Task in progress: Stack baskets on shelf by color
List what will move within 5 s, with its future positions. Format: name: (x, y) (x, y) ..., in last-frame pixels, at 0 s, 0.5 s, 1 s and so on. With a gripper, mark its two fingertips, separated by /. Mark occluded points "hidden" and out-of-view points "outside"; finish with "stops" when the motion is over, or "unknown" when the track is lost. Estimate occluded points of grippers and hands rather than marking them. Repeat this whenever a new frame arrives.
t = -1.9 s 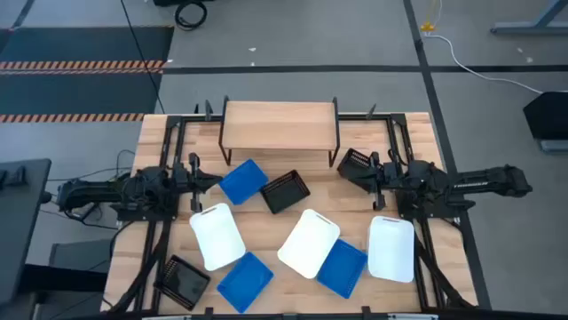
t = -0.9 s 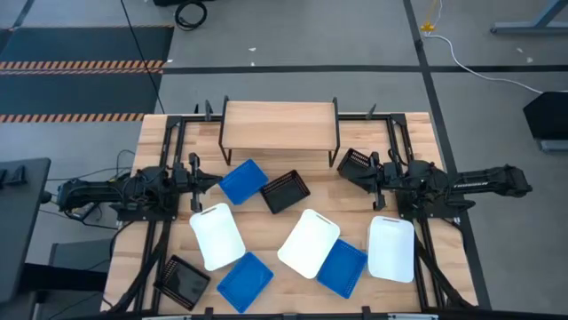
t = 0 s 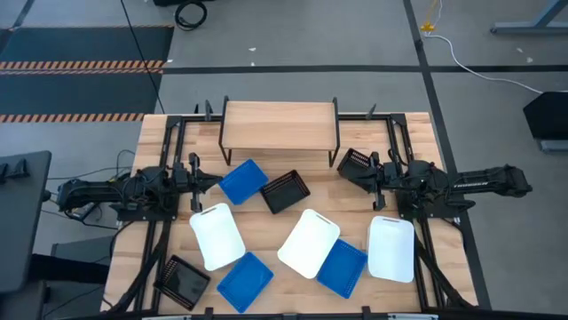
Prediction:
robot's left gripper: (223, 178)/(223, 179) (223, 178)/(223, 179) (223, 178)/(223, 179) (223, 178)/(223, 179) (223, 178)/(223, 179) (223, 178)/(223, 179) (223, 178)/(223, 179) (223, 178)/(223, 178) (220, 166)/(221, 172) (236, 152)/(240, 165) (249, 173)/(253, 184)
robot's right gripper: (348, 178)/(348, 178) (348, 178)/(348, 178) (348, 178)/(348, 178) (348, 178)/(348, 178) (348, 178)/(348, 178) (348, 178)/(348, 178) (348, 177)/(348, 177) (349, 177)/(349, 176) (350, 173)/(350, 172) (346, 165)/(347, 156) (332, 171)/(333, 162)

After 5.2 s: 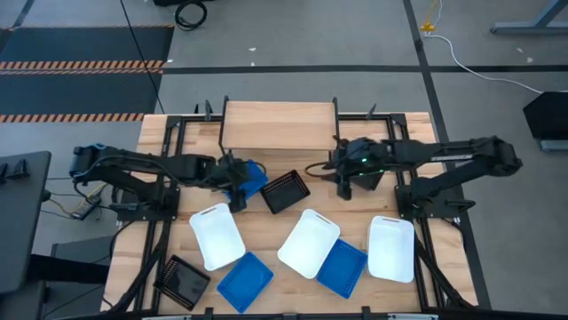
black plastic basket: (285, 192) (285, 192) (285, 192) (285, 192) (286, 192) (285, 191) (285, 191) (288, 186) (285, 175) (294, 152) (303, 128)
robot's left gripper: (247, 180)/(250, 192) (238, 185)/(241, 196) (239, 192)/(243, 204) (244, 190)/(248, 201) (246, 191)/(248, 198) (245, 184)/(247, 194) (240, 176)/(242, 186) (250, 155)/(253, 166) (250, 155)/(252, 167) (251, 155)/(254, 166) (252, 159)/(255, 170)
robot's right gripper: (321, 178)/(322, 169) (305, 190)/(305, 180) (297, 195)/(297, 185) (301, 196)/(300, 186) (300, 197)/(299, 187) (298, 209)/(295, 200) (296, 205)/(295, 201) (297, 198)/(296, 197) (295, 186)/(294, 185) (299, 146)/(299, 145) (303, 130)/(304, 129)

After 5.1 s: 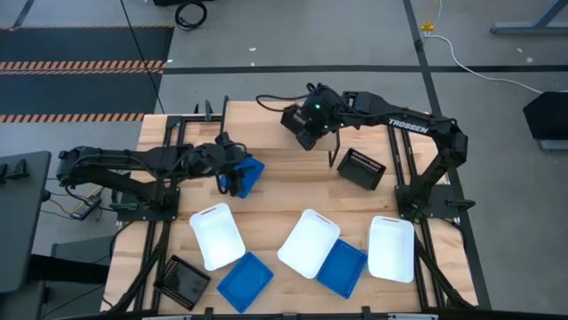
black plastic basket: (304, 124) (301, 128) (301, 128) (301, 129) (307, 127) (315, 126) stops
robot's left gripper: (253, 156)/(256, 167) (255, 157)/(258, 168) (254, 159)/(257, 169) (254, 159)/(257, 169) (254, 159)/(257, 169) (254, 159)/(257, 169) (254, 159)/(257, 169) (254, 159)/(257, 169) (253, 159)/(255, 170) (244, 167)/(247, 177) (238, 181)/(239, 195)
robot's right gripper: (303, 130)/(304, 128) (297, 134)/(300, 125) (323, 144)/(322, 134) (324, 144)/(321, 135) (320, 144)/(319, 139) (316, 146)/(315, 145) (310, 141)/(310, 140) (309, 141)/(310, 137) (301, 147)/(302, 143) (302, 181)/(302, 178) (311, 201)/(311, 197)

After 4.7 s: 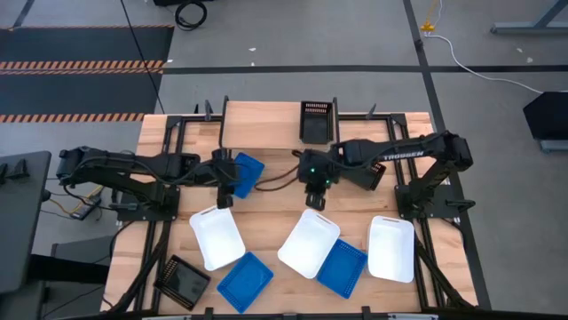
blue plastic basket: (241, 176) (242, 176) (242, 176) (241, 175) (239, 165) (237, 149) (234, 131) (234, 121) stops
robot's left gripper: (241, 174)/(242, 184) (235, 187)/(235, 203) (232, 184)/(232, 198) (232, 191)/(232, 193) (242, 191)/(242, 192) (233, 185)/(233, 186) (232, 152)/(232, 153) (232, 140)/(232, 141) (234, 138)/(234, 138) (232, 132)/(233, 137) (234, 128)/(236, 137)
robot's right gripper: (306, 193)/(306, 189) (313, 205)/(313, 201) (315, 210)/(315, 206) (317, 211)/(317, 207) (318, 211)/(318, 207) (318, 211)/(318, 207) (320, 209)/(320, 205) (328, 212)/(327, 208) stops

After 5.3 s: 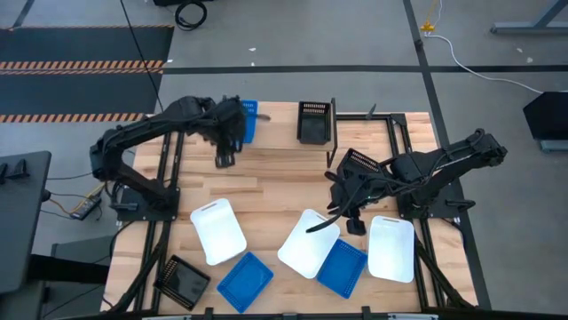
white plastic basket: (218, 232) (218, 232) (218, 232) (219, 230) (220, 229) (220, 227) (222, 225) (223, 224) (226, 225) stops
robot's left gripper: (233, 143)/(234, 152) (227, 204)/(229, 215) (223, 248)/(227, 261) (226, 250)/(229, 263) (232, 246)/(235, 256) (239, 246)/(239, 247) (236, 248)/(236, 248) (232, 236)/(232, 236) (235, 234)/(236, 241) (231, 241)/(234, 255) (234, 246)/(235, 260)
robot's right gripper: (329, 214)/(328, 209) (325, 203)/(325, 199) (325, 202)/(325, 198) (326, 206)/(326, 201) (325, 202)/(324, 197) (326, 202)/(326, 197) stops

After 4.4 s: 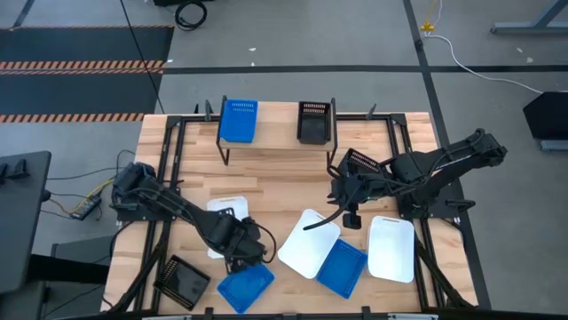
white plastic basket: (228, 228) (228, 225) (228, 223) (237, 206) (251, 180) (265, 153) (274, 132) (272, 115) (273, 110) (280, 118) (280, 118)
robot's left gripper: (233, 237)/(236, 251) (233, 247)/(234, 261) (227, 245)/(229, 256) (232, 248)/(232, 248) (252, 224)/(252, 224) (263, 182)/(263, 183) (270, 159)/(270, 159) (273, 141)/(273, 142) (274, 134)/(274, 137) (273, 132)/(274, 138) (274, 139)/(275, 145)

